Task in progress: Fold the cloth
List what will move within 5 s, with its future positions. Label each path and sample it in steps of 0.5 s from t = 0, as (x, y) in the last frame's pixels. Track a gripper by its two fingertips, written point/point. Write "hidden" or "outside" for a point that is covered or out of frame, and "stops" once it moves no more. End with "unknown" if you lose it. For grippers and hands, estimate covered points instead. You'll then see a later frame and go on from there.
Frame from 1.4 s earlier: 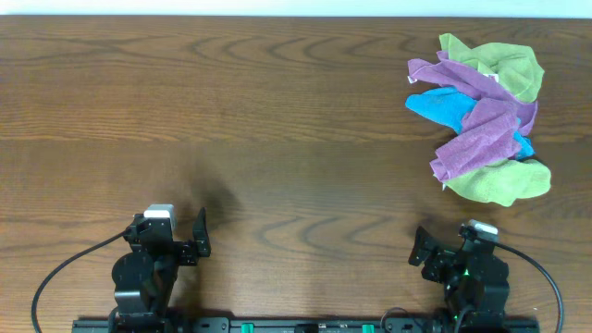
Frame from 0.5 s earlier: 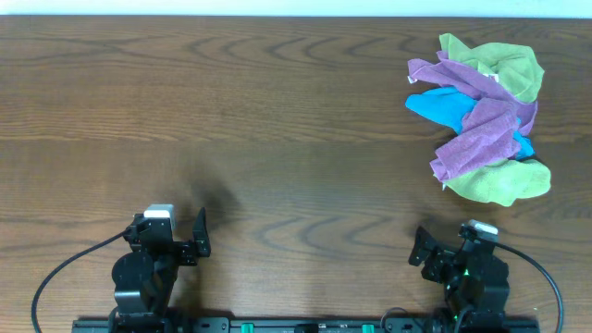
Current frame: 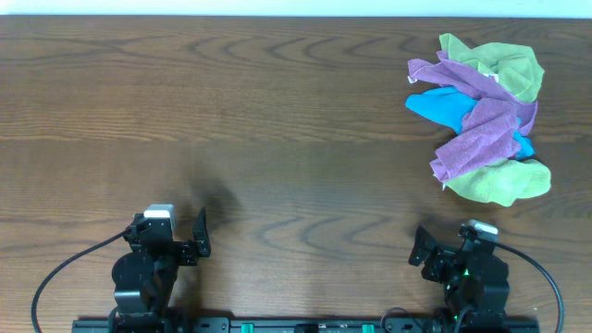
green cloth: (500, 180) (500, 180) (500, 180) (500, 180) (500, 181) (500, 181) (498, 181) (476, 173) (386, 132) (279, 132) (280, 154)
purple cloth: (478, 141) (478, 141) (478, 141) (478, 141) (478, 141) (478, 141) (478, 141) (475, 140) (463, 148) stops
robot's right gripper: (420, 228)/(464, 241) (426, 228)/(471, 242) (422, 218)/(465, 230) (434, 171)/(471, 179) (436, 172)/(473, 197) (485, 179)/(516, 206) (493, 195)/(493, 195) (481, 156)/(481, 156) (390, 127)/(390, 127) (283, 108)/(286, 106) (300, 135)/(340, 119)

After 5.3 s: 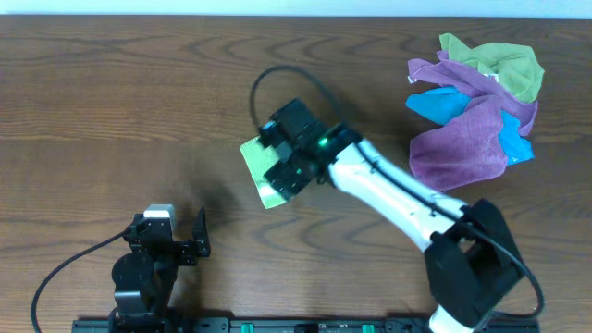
green cloth: (280, 166) (287, 158) (293, 147) (299, 132) (302, 123) stops
robot's left gripper: (160, 207)/(204, 210) (160, 207)/(204, 210) (160, 207)/(204, 210) (160, 207)/(204, 210) (160, 207)/(204, 210) (160, 207)/(203, 210) (185, 209)/(223, 216) (203, 213)/(232, 219) (207, 199)/(236, 204) (239, 145)/(277, 159) (255, 150)/(285, 166)
robot's right gripper: (271, 188)/(295, 162) (259, 190)/(272, 164) (267, 164)/(267, 164) (300, 76)/(300, 76) (327, 88)/(361, 79) (318, 123)/(321, 121) (323, 180)/(335, 177) (323, 190)/(336, 186) (344, 157)/(360, 156) (367, 146)/(382, 147) (374, 143)/(390, 144)

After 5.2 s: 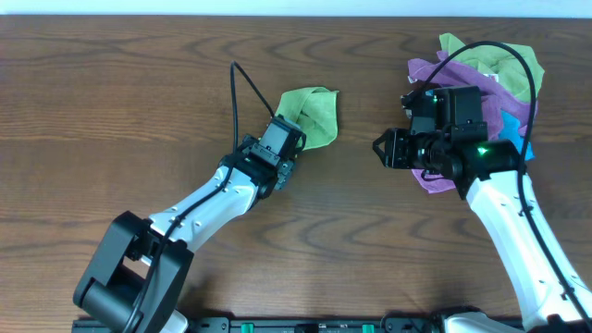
green cloth: (302, 123) (302, 123) (299, 119) (257, 110) (257, 110) (257, 110) (257, 110) (257, 110) (260, 109) stops
robot's left gripper: (257, 147)/(283, 162) (266, 154)/(272, 157) (255, 131)/(256, 131) (164, 100)/(195, 99) (188, 132)/(227, 129) (193, 123)/(230, 118) (192, 120)/(229, 115) (194, 126)/(230, 121) stops
robot's right gripper: (374, 145)/(390, 146) (375, 146)/(391, 147) (378, 146)/(390, 146) (368, 148)/(383, 148) (319, 144)/(336, 138) (297, 137)/(313, 127) (297, 137)/(310, 127) (298, 128)/(298, 128) (305, 75)/(305, 75) (327, 73)/(367, 64) (287, 120)/(287, 120)

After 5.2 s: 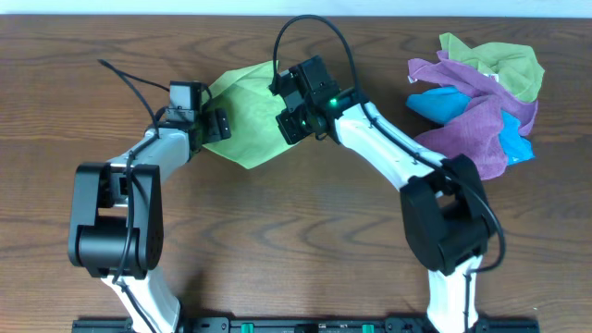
green cloth: (262, 113) (256, 115) (258, 127) (260, 142) (260, 142) (260, 142) (260, 142) (259, 144) (255, 148) (251, 155) (251, 155)
robot's left gripper: (186, 127)/(222, 120) (182, 131)/(217, 123) (182, 131)/(217, 123) (182, 131)/(217, 124) (182, 132)/(217, 124) (182, 132)/(218, 124) (183, 132)/(218, 124) (183, 138)/(219, 132) (184, 164)/(215, 158) (194, 128)/(224, 126) (234, 88)/(235, 88)
robot's right gripper: (282, 125)/(282, 125) (280, 133)/(280, 133) (285, 158)/(285, 158) (264, 127)/(268, 125) (275, 97)/(290, 87) (281, 102)/(292, 93) (282, 98)/(282, 98) (321, 79)/(321, 79) (307, 103)/(307, 103) (309, 127)/(309, 127) (288, 173)/(288, 173)

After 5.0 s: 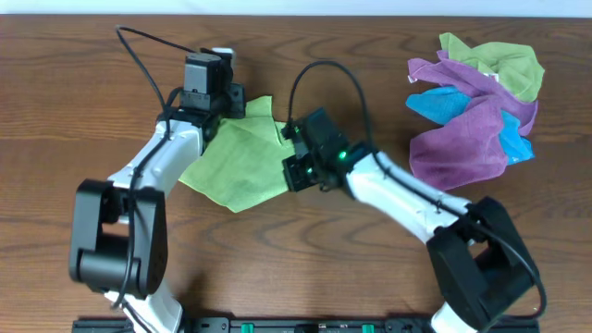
robot's left gripper: (238, 89)/(239, 89) (263, 108)/(263, 108) (259, 103)/(260, 104) (257, 105)/(258, 105) (238, 107)/(239, 107) (219, 90)/(220, 91) (216, 139)/(217, 139) (228, 163)/(229, 163) (235, 166)/(235, 166) (266, 176)/(267, 176) (264, 172)/(264, 172)
robot's right gripper: (285, 175)/(285, 175) (292, 172)/(292, 172) (291, 172)/(291, 172) (289, 173)/(289, 173) (306, 177)/(306, 177) (320, 133)/(320, 133) (334, 149)/(334, 149) (310, 178)/(330, 171) (311, 177)/(331, 174) (310, 164)/(330, 164) (283, 200)/(301, 200)

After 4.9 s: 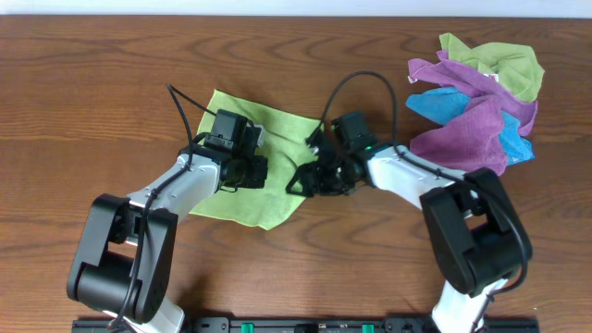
green cloth: (255, 161) (253, 160) (249, 159) (250, 162) (250, 162) (251, 162) (257, 163) (262, 161) (263, 161) (266, 156) (278, 150)
robot's left gripper: (265, 173)/(265, 173) (258, 168)/(259, 168) (256, 166)/(256, 166) (249, 164)/(250, 164) (253, 162)/(253, 162) (243, 139)/(243, 139) (234, 157)/(234, 157) (225, 156)/(226, 156) (225, 155)/(225, 155) (225, 157)/(226, 157) (220, 157)/(221, 157)
robot's right gripper: (289, 192)/(307, 191) (276, 209)/(291, 210) (261, 192)/(273, 194) (304, 205)/(312, 205) (313, 167)/(313, 167) (318, 149)/(318, 149) (335, 125)/(335, 125) (326, 119)/(326, 119) (316, 140)/(316, 140) (315, 132)/(315, 132) (318, 117)/(328, 115)

